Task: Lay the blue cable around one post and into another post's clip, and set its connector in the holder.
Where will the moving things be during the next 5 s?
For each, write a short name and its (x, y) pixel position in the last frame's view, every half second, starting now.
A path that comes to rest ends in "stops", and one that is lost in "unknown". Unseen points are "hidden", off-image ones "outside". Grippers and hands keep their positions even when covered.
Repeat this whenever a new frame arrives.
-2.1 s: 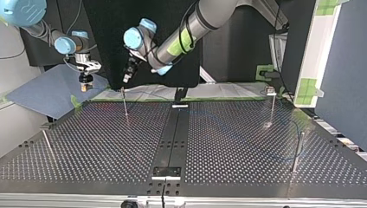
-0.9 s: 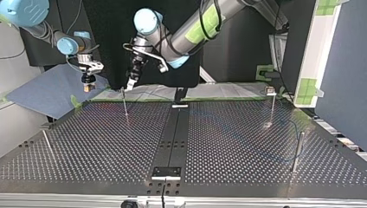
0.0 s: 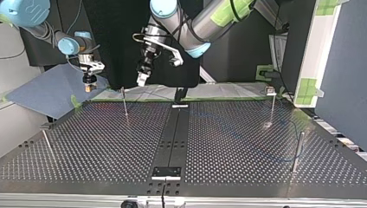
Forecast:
blue cable with connector: (225, 126) (226, 125) (226, 125) (226, 125) (226, 125) (225, 126) (222, 125) (220, 124) (216, 124) (214, 124) (212, 124)
robot's left gripper: (141, 83) (150, 78) (166, 80) (184, 81) (195, 70) (202, 54) (209, 41) (211, 37) stops
robot's right gripper: (91, 88) (92, 88) (94, 88) (94, 88) (94, 88) (86, 90) (83, 98) (85, 112) (86, 118) (82, 117) (73, 119)

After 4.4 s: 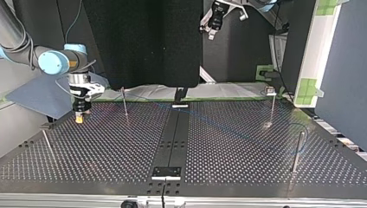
blue cable with connector: (214, 124) (212, 124) (210, 124) (209, 124) (208, 124) (207, 124) stops
robot's right gripper: (83, 117) (75, 119) (69, 120) (60, 122) (57, 122) (56, 118) (49, 116) (43, 116) (47, 117) (42, 118) (48, 118)

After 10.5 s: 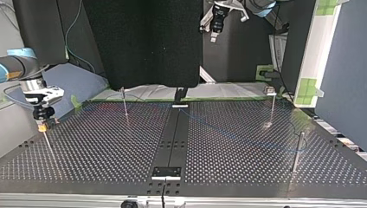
robot's left gripper: (213, 38) (213, 38) (213, 38) (213, 38) (213, 38) (213, 38) (213, 37) (212, 37) (212, 38) (208, 50) (211, 54)
robot's right gripper: (47, 125) (45, 124) (41, 124) (35, 122) (30, 117) (34, 109) (52, 105) (68, 106) (91, 106) (113, 103) (139, 89)

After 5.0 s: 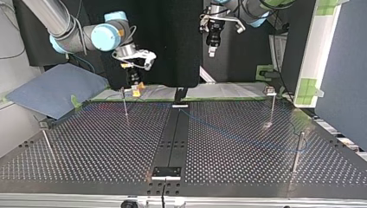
robot's left gripper: (211, 54) (213, 55) (214, 56) (218, 56) stops
robot's right gripper: (139, 89) (147, 79) (154, 74) (160, 68) stops

